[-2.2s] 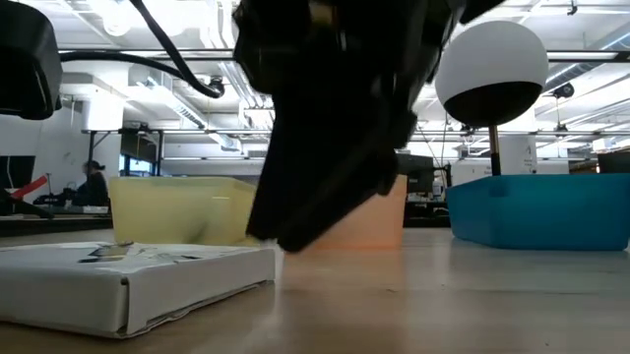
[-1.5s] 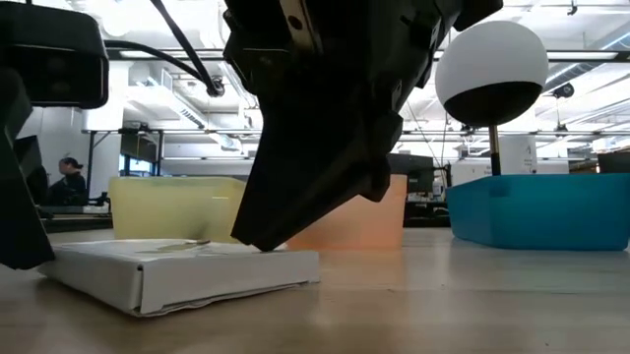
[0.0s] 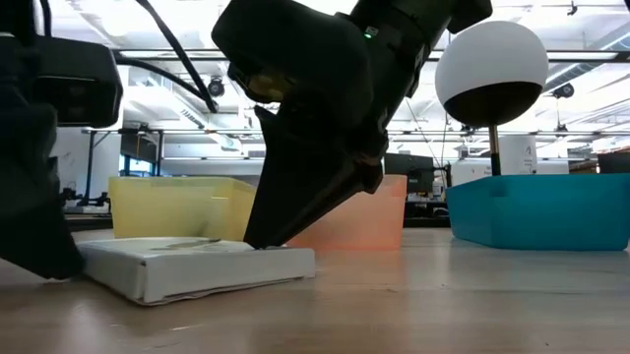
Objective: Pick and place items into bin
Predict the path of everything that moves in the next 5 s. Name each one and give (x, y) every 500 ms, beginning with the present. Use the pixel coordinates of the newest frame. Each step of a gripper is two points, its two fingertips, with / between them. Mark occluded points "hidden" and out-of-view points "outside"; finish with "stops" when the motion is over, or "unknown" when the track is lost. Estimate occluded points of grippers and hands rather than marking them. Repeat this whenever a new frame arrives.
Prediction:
white cardboard box: (192, 268) (207, 258) (184, 273) (172, 288) (172, 287) (178, 286) (207, 282) (248, 238) (272, 265) (276, 303) (276, 304)
robot's left gripper: (63, 264)/(63, 263) (128, 219)/(128, 218) (225, 130)/(225, 129) (148, 153)/(147, 152) (46, 121)/(45, 118) outside (52, 334)/(51, 334) (203, 202)/(202, 201) (276, 130)/(277, 130) (243, 152)/(243, 152) (195, 212)/(193, 212)
robot's right gripper: (257, 256)/(265, 256) (267, 263)/(274, 264) (262, 262)/(268, 264) (271, 253)/(275, 254) (247, 221)/(248, 221) (255, 267)/(255, 267) (269, 276)/(269, 276) (279, 283)/(279, 283) (279, 290)/(280, 290) (302, 225)/(302, 225) (494, 205)/(493, 206)

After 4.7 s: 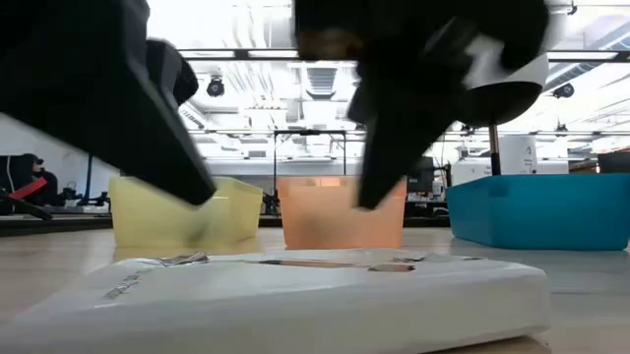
white cardboard box: (276, 303) (276, 305) (285, 307) (264, 304) (181, 299) (177, 267) (167, 297) (165, 296) (158, 291) (145, 286) (147, 268)
robot's left gripper: (211, 180)/(210, 180) (170, 239)/(168, 239) (233, 194)/(232, 194) (218, 263)/(217, 263) (150, 240)/(148, 240) (176, 183)/(175, 183) (174, 189)/(173, 189) (146, 258)/(145, 259) (113, 306)/(112, 306) (105, 326)/(104, 327) (110, 322)/(109, 322)
robot's right gripper: (369, 208)/(369, 208) outside outside (474, 316)/(474, 316) (374, 285)/(374, 285) (371, 278)/(371, 278) (369, 276)/(369, 276) (371, 277)/(371, 277) (360, 272)/(360, 273) (322, 300)/(322, 299) (263, 209)/(263, 209)

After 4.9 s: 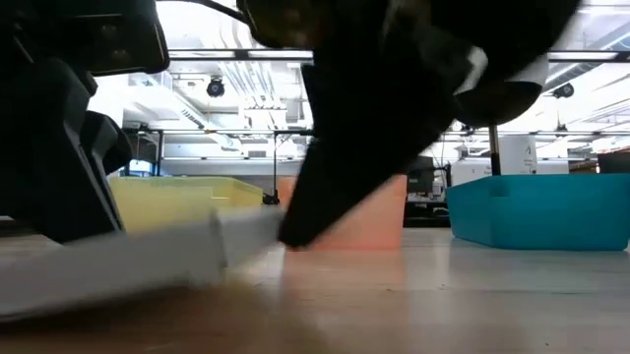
white cardboard box: (123, 264) (245, 284) (283, 292) (264, 291) (246, 290) (226, 288) (194, 252) (169, 194) (201, 188) (242, 194) (241, 193)
robot's left gripper: (110, 322)/(109, 322) (145, 297)/(144, 298) (148, 292)/(148, 292) (219, 220)/(219, 220) (219, 240)/(219, 240) (205, 252)/(204, 252) (187, 251)/(187, 251) (186, 238)/(185, 238) (191, 230)/(190, 229) stops
robot's right gripper: (273, 233)/(273, 233) (198, 114)/(199, 114) (342, 186)/(342, 186) (442, 282)/(441, 282) (419, 284)/(418, 284) (372, 288)/(372, 287) (309, 216)/(310, 216) (273, 161)/(273, 161) (255, 136)/(255, 136) (274, 158)/(275, 158) (275, 158)/(281, 166)

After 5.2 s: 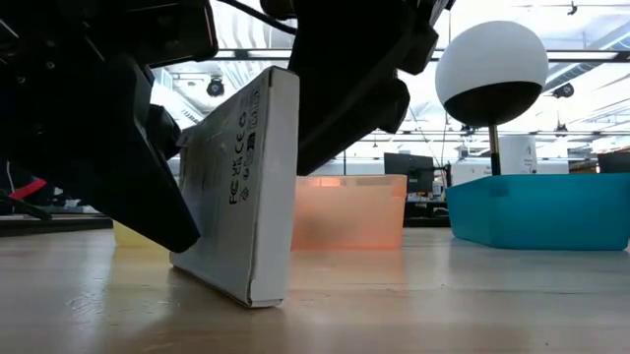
white cardboard box: (238, 192) (231, 187) (235, 188) (239, 190) (251, 195) (281, 209) (399, 61) (452, 124) (505, 186) hidden hidden
teal plastic bin: (541, 211) (541, 211) (541, 211) (541, 211) (541, 211) (541, 211) (541, 211) (534, 211) (526, 211) stops
robot's left gripper: (190, 231)/(189, 230) (176, 252)/(175, 252) (183, 245)/(183, 244) (189, 241)/(189, 241) (192, 239)/(192, 239) (161, 221)/(161, 221) (119, 171)/(119, 171) (111, 150)/(111, 150) (112, 140)/(112, 139) (114, 140)/(114, 139) (123, 128)/(123, 127)
robot's right gripper: (278, 155)/(293, 172) (285, 130)/(296, 165) (295, 117)/(304, 165) (253, 65)/(282, 129) (217, 140)/(262, 190) (287, 195)/(304, 206) (393, 60)/(399, 64) (509, 109)/(515, 109) (493, 190)/(503, 192) (525, 170)/(554, 170) outside

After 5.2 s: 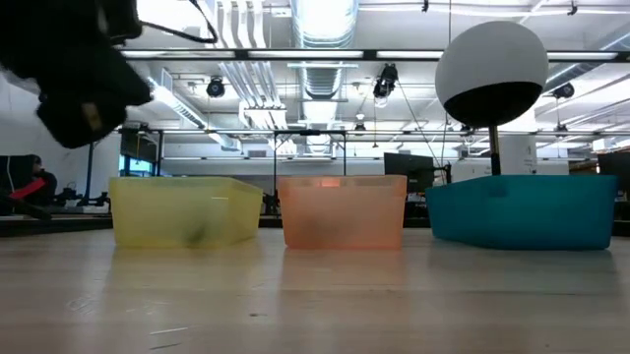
white cardboard box: hidden hidden hidden hidden hidden hidden hidden hidden (529, 301) (541, 297) (554, 294)
robot's left gripper: (146, 84)/(146, 82) (375, 45)/(376, 42) (482, 63)/(484, 60) outside outside outside outside outside (404, 190)/(406, 189) (519, 107)/(526, 100) (440, 289)/(443, 289)

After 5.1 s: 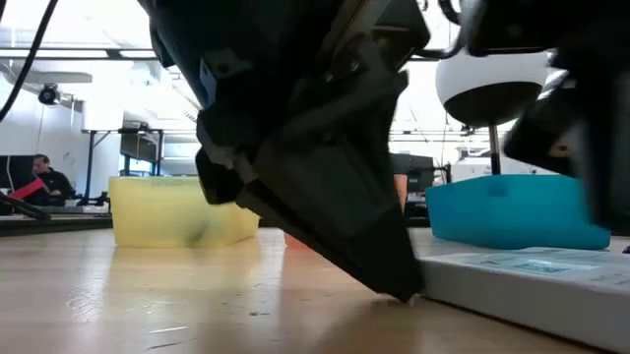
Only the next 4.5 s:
white cardboard box: (556, 293) (552, 294) (510, 299) (401, 302) (319, 302) (319, 296) (309, 285) (271, 242) (244, 184) (258, 182)
robot's left gripper: (411, 275)/(414, 275) (470, 119)/(473, 116) (392, 254)/(395, 252) (324, 232)/(325, 232) (267, 141)/(268, 139) (227, 244)/(228, 244) (195, 284)/(195, 284) (173, 306)/(174, 306) (204, 300)/(205, 299) (253, 217)/(254, 216)
robot's right gripper: outside/(619, 231) outside outside (484, 236)/(473, 241) (458, 207)/(450, 213) (491, 280)/(482, 280) (428, 260)/(423, 262) (390, 179)/(385, 193) (311, 144)/(312, 158) (313, 144)/(315, 158)

